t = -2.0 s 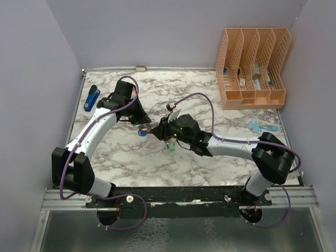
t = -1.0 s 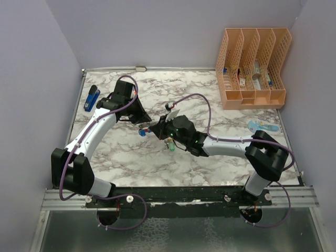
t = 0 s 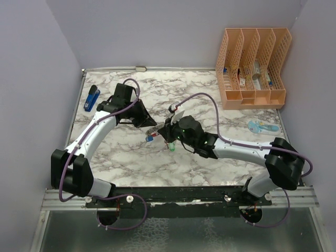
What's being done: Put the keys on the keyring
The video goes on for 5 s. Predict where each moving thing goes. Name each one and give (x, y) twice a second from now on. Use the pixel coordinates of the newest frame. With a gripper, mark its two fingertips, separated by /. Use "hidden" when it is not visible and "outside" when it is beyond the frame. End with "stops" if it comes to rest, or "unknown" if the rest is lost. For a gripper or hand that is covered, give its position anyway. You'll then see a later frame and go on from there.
red-handled keyring with blue tags: (156, 131) (162, 134) (164, 135) (163, 135) (164, 134) (158, 128) (148, 118) (142, 114) (141, 115) (142, 119) (141, 126)
robot's left gripper: (156, 124)/(156, 124) (161, 127)/(161, 127) (164, 128)/(165, 128) (166, 125)/(166, 125) (166, 125)/(166, 125) (166, 125)/(166, 125) (156, 115)/(156, 115) (140, 108)/(140, 108) (139, 109)/(139, 109) (141, 111)/(142, 111) (138, 123)/(138, 124)
robot's right gripper: (159, 129)/(159, 129) (164, 132)/(165, 131) (168, 132)/(168, 132) (169, 132)/(170, 131) (168, 133)/(169, 133) (165, 132)/(166, 131) (175, 126)/(189, 117) (176, 136)/(184, 131) (171, 136)/(175, 133) (162, 122)/(168, 117) (165, 120)/(170, 116)

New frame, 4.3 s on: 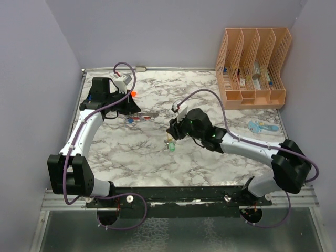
red-handled keyring with blue tags: (142, 116) (142, 124) (141, 131) (140, 136) (139, 132) (138, 129) (139, 132) (140, 132) (139, 133) stops
robot's left gripper: (140, 109)/(140, 110) (140, 121)/(140, 121) (137, 134)/(137, 134) (135, 137)/(136, 140) (133, 132)/(136, 136) (133, 119)/(141, 131) (133, 123)/(141, 132) (135, 126)/(143, 134) (129, 119)/(139, 129) (126, 115)/(136, 125) (124, 118)/(134, 127)
robot's right gripper: (167, 130)/(171, 126) (163, 118)/(168, 113) (165, 124)/(170, 120) (164, 132)/(169, 127) (158, 142)/(163, 136) (153, 137)/(158, 131) (147, 134)/(153, 128) (140, 132)/(142, 130) (139, 130)/(139, 130) (142, 136)/(143, 134) (145, 135)/(147, 131)

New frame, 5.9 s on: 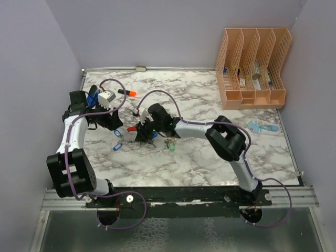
robot's left gripper: (112, 117)/(123, 123) (112, 117)/(123, 123) (112, 117)/(122, 124) (111, 117)/(122, 123) (111, 117)/(122, 123) (113, 117)/(123, 124) (121, 114)/(128, 125) stops
robot's right gripper: (135, 140)/(137, 137) (136, 144)/(138, 141) (132, 143)/(134, 140) (134, 145)/(135, 144) (132, 146)/(133, 144) (132, 144)/(133, 144) (143, 136)/(143, 136) (141, 138)/(142, 137) (144, 140)/(145, 138) (143, 142)/(145, 141) (142, 145)/(143, 144)

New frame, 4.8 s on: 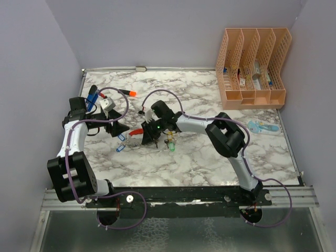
red-handled keyring with blue tags: (138, 137) (137, 138) (135, 139) (134, 139) (135, 138) (137, 136) (137, 134) (141, 134) (144, 135) stops
robot's left gripper: (123, 116)/(129, 127) (122, 115)/(129, 126) (122, 114)/(129, 125) (121, 112)/(128, 123) (119, 111)/(127, 122) (122, 116)/(129, 127) (127, 119)/(135, 130) (128, 114)/(135, 125) (132, 112)/(139, 124) (107, 103)/(118, 112) (101, 96)/(114, 105)
robot's right gripper: (142, 144)/(144, 143) (141, 145)/(142, 145) (138, 146)/(140, 145) (138, 145)/(138, 145) (141, 143)/(142, 143) (142, 137)/(143, 136) (141, 133)/(141, 132) (141, 126)/(142, 125) (139, 116)/(139, 115) (143, 113)/(149, 108) (131, 96)/(142, 83)

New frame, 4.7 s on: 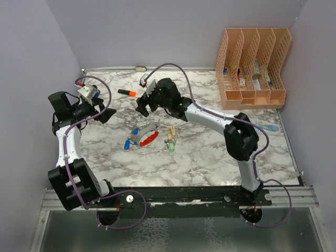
robot's left gripper: (104, 100)/(116, 109) (100, 94)/(113, 103) (102, 100)/(115, 107) (102, 102)/(115, 109) (102, 101)/(115, 109) (102, 102)/(115, 109) (102, 102)/(115, 109) (104, 103)/(116, 110) (106, 105)/(118, 113) stops
robot's right gripper: (136, 109)/(145, 97) (136, 109)/(144, 103) (138, 127)/(143, 124) (137, 130)/(141, 128) (137, 131)/(141, 129) (136, 131)/(138, 130) (136, 129)/(136, 129) (141, 128)/(141, 128) (137, 121)/(138, 119) (137, 124)/(139, 122) (139, 130)/(143, 126)

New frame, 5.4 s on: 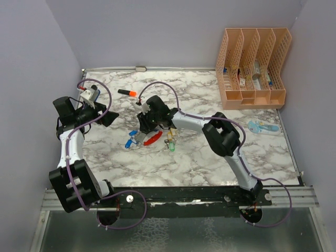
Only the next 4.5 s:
red-handled keyring with blue tags: (148, 135) (150, 137) (152, 135) (152, 127) (150, 118) (150, 117) (147, 116) (145, 116) (145, 118) (150, 120)
robot's left gripper: (106, 106)/(118, 113) (107, 106)/(119, 113) (107, 105)/(119, 113) (110, 99)/(120, 107) (128, 104)/(136, 114) (143, 107)/(150, 119) (146, 109)/(152, 120) (147, 110)/(151, 118) (149, 111)/(150, 114) (151, 113)/(152, 115)
robot's right gripper: (140, 130)/(144, 127) (145, 130)/(146, 129) (150, 127)/(151, 127) (150, 116)/(151, 116) (150, 109)/(151, 108) (149, 107)/(150, 107) (146, 109)/(147, 108) (147, 107)/(147, 107) (148, 109)/(148, 109) (149, 110)/(149, 110)

